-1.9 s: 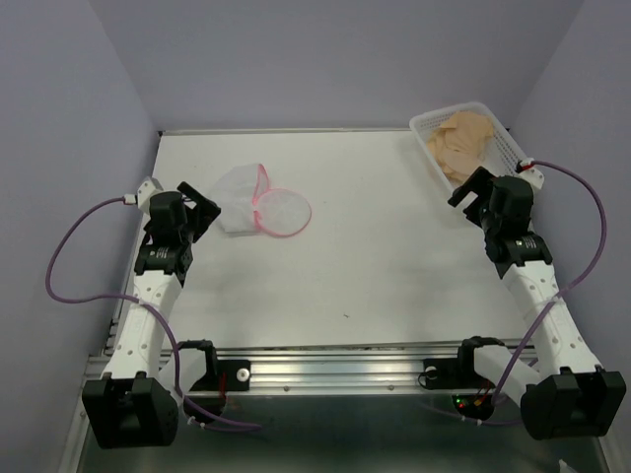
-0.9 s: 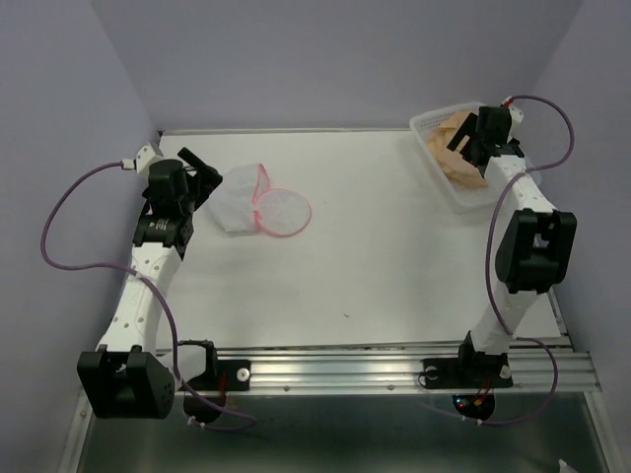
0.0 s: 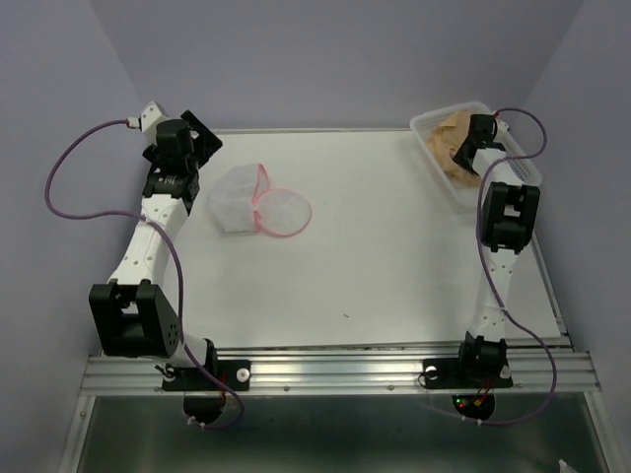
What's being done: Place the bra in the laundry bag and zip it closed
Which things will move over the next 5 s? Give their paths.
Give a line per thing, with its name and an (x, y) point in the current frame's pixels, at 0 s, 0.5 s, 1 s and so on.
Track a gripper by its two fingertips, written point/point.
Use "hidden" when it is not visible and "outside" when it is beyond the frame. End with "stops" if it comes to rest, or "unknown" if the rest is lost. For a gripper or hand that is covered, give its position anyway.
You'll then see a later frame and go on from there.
beige bra: (457, 149) (458, 148) (447, 130) (372, 157) (351, 244) (357, 252) (357, 252) (357, 252) (359, 253) (366, 250) (372, 244)
robot's left gripper: (185, 158)/(211, 136) (186, 155)/(211, 133) (191, 150)/(216, 129) (189, 164)/(213, 141) (194, 179)/(217, 157) (263, 202)/(291, 191) (300, 225)/(328, 219) (305, 229)/(331, 224) (311, 238)/(327, 236) (325, 244)/(330, 243) (332, 245)/(334, 245)
robot's right gripper: (461, 162)/(472, 169) (469, 160)/(469, 160) (485, 104)/(485, 104) (376, 127)/(376, 127) (377, 239)/(407, 230) (392, 232)/(424, 238) (399, 267)/(427, 279) (400, 267)/(411, 273) (404, 268)/(410, 271) (412, 258)/(412, 258) (424, 239)/(424, 239)

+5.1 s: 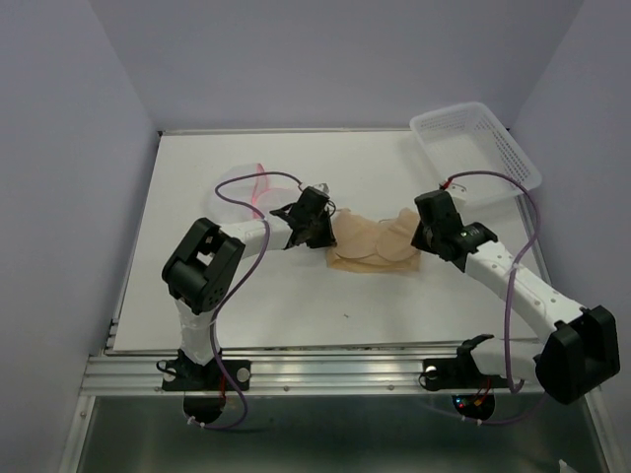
white mesh laundry bag with pink trim: (256, 202) (256, 202) (256, 202) (256, 202) (256, 202) (256, 202) (256, 202) (256, 202) (256, 202) (245, 195) (245, 196)
robot's left gripper: (335, 244)/(336, 244) (344, 241)/(345, 240) (350, 238)/(350, 238) (347, 238)/(348, 238) (349, 240)/(350, 240) (349, 243)/(350, 243) (336, 245)/(353, 243) (304, 219)/(336, 216) (289, 210)/(319, 219) (275, 210)/(301, 217) (284, 213)/(303, 219)
robot's right gripper: (421, 238)/(421, 238) (397, 233)/(397, 233) (364, 235)/(366, 235) (341, 234)/(370, 233) (371, 219)/(386, 219) (368, 242)/(378, 242) (359, 239)/(371, 239) (363, 217)/(396, 216) (367, 221)/(400, 222) (372, 225)/(405, 226) (375, 225)/(408, 227)

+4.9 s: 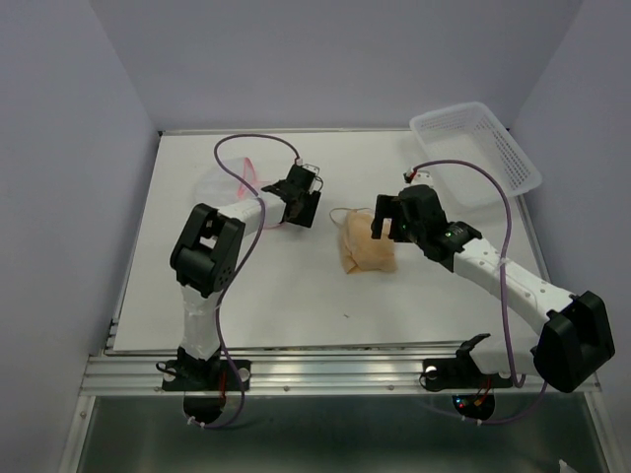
white mesh laundry bag with pink trim: (245, 195) (247, 199) (256, 203) (319, 199) (318, 204) (313, 209) (310, 201) (297, 184) (290, 203) (291, 208) (292, 209)
robot's left gripper: (284, 214)/(305, 221) (297, 213)/(297, 213) (303, 198)/(303, 198) (323, 184)/(323, 184) (317, 186)/(317, 186) (305, 175)/(305, 175) (289, 182)/(289, 182) (248, 170)/(248, 170) (242, 184)/(242, 184) (249, 193)/(249, 193) (255, 190)/(255, 190)
robot's right gripper: (374, 224)/(407, 226) (379, 226)/(412, 229) (382, 226)/(415, 230) (378, 226)/(411, 230) (343, 215)/(372, 218) (327, 207)/(344, 209) (336, 193)/(336, 193) (326, 168)/(326, 168) (328, 199)/(328, 199) (318, 210)/(339, 210) (346, 198)/(375, 201)

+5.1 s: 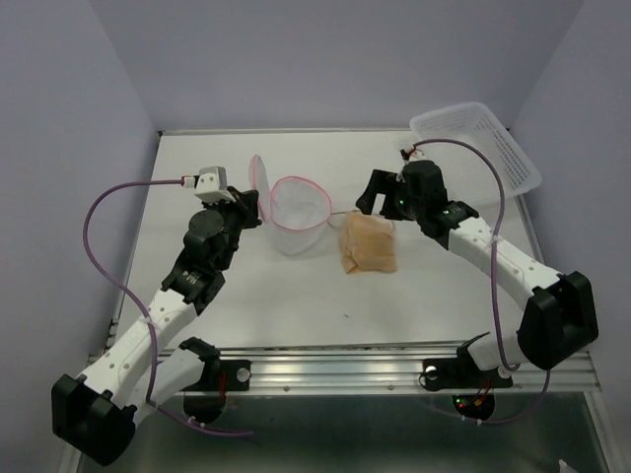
beige bra: (369, 242) (369, 242) (363, 242) (353, 238) (348, 239) (356, 230) (355, 178) (306, 182) (298, 203) (298, 217) (292, 221)
robot's left gripper: (255, 190)/(255, 190) (254, 190)/(254, 190) (256, 191)/(256, 191) (256, 192)/(256, 192) (259, 194)/(259, 194) (259, 194)/(259, 194) (260, 193)/(260, 193) (261, 193)/(261, 193) (260, 192)/(260, 192) (259, 192)/(259, 192) (271, 194)/(271, 194)
robot's right gripper: (358, 202)/(387, 206) (382, 232)/(410, 240) (371, 239)/(393, 246) (361, 237)/(375, 242) (357, 238)/(364, 241) (364, 227)/(365, 227) (364, 174)/(365, 174) (316, 181)/(316, 181) (303, 204)/(303, 204) (303, 226)/(304, 225) (293, 226)/(294, 226)

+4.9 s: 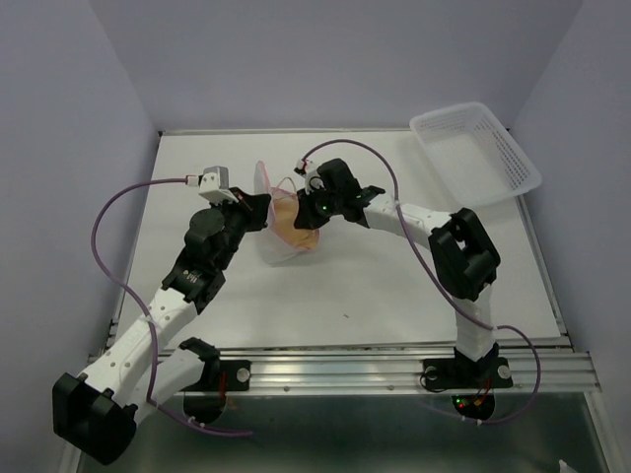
beige bra: (293, 223) (287, 216) (285, 218) (284, 219) (286, 219) (285, 218) (282, 217) (278, 217) (271, 220) (269, 221) (265, 225)
white mesh laundry bag with pink trim: (286, 218) (279, 212) (276, 215) (274, 218) (271, 217) (269, 217) (264, 217) (260, 218) (257, 220) (255, 220) (251, 223)
robot's left gripper: (268, 194)/(268, 194) (281, 198)/(281, 198) (286, 198)/(286, 198) (273, 192)/(273, 192) (253, 199)/(253, 199) (247, 202)/(247, 202) (231, 202)/(231, 202) (234, 207)/(234, 207) (237, 207)/(237, 207) (240, 207)/(240, 207) (245, 210)/(245, 210)
robot's right gripper: (294, 225)/(295, 225) (283, 214)/(283, 213) (280, 219)/(285, 218) (288, 209)/(311, 201) (321, 214)/(340, 215) (310, 229)/(325, 231) (301, 225)/(314, 229) (285, 224)/(298, 227) (277, 222)/(290, 223) (277, 227)/(289, 229) (272, 230)/(273, 230)

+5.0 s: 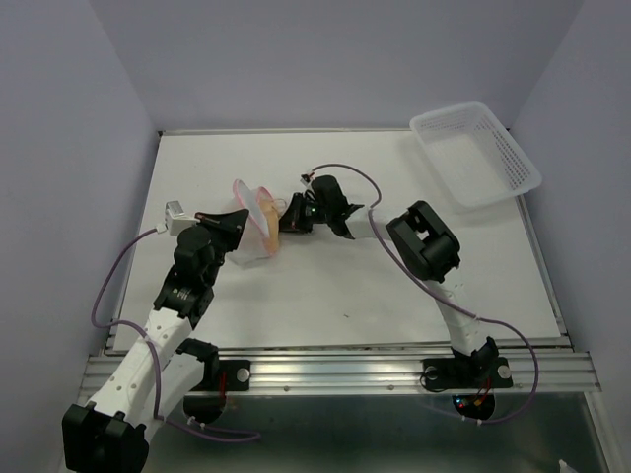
beige bra: (265, 226) (278, 223) (303, 211) (315, 208) (321, 214) (319, 218) (318, 217) (317, 217) (318, 221) stops
white mesh laundry bag with pink trim: (250, 224) (263, 220) (290, 208) (298, 207) (302, 213) (305, 214) (305, 211) (308, 213) (310, 220) stops
robot's left gripper: (245, 210)/(245, 210) (243, 209)/(243, 209) (249, 211)/(249, 211) (246, 210)/(246, 210) (244, 200)/(244, 200) (256, 202)/(256, 202) (258, 196)/(258, 196) (284, 186)/(284, 186) (298, 199)/(326, 197) (270, 203)/(301, 198) (258, 252)/(281, 240)
robot's right gripper: (272, 230)/(273, 230) (287, 219)/(287, 219) (309, 192)/(309, 192) (337, 199)/(337, 199) (343, 204)/(343, 204) (334, 213)/(354, 212) (331, 202)/(348, 202) (338, 208)/(338, 208) (334, 214)/(334, 214) (336, 219)/(336, 219) (338, 220)/(338, 220)

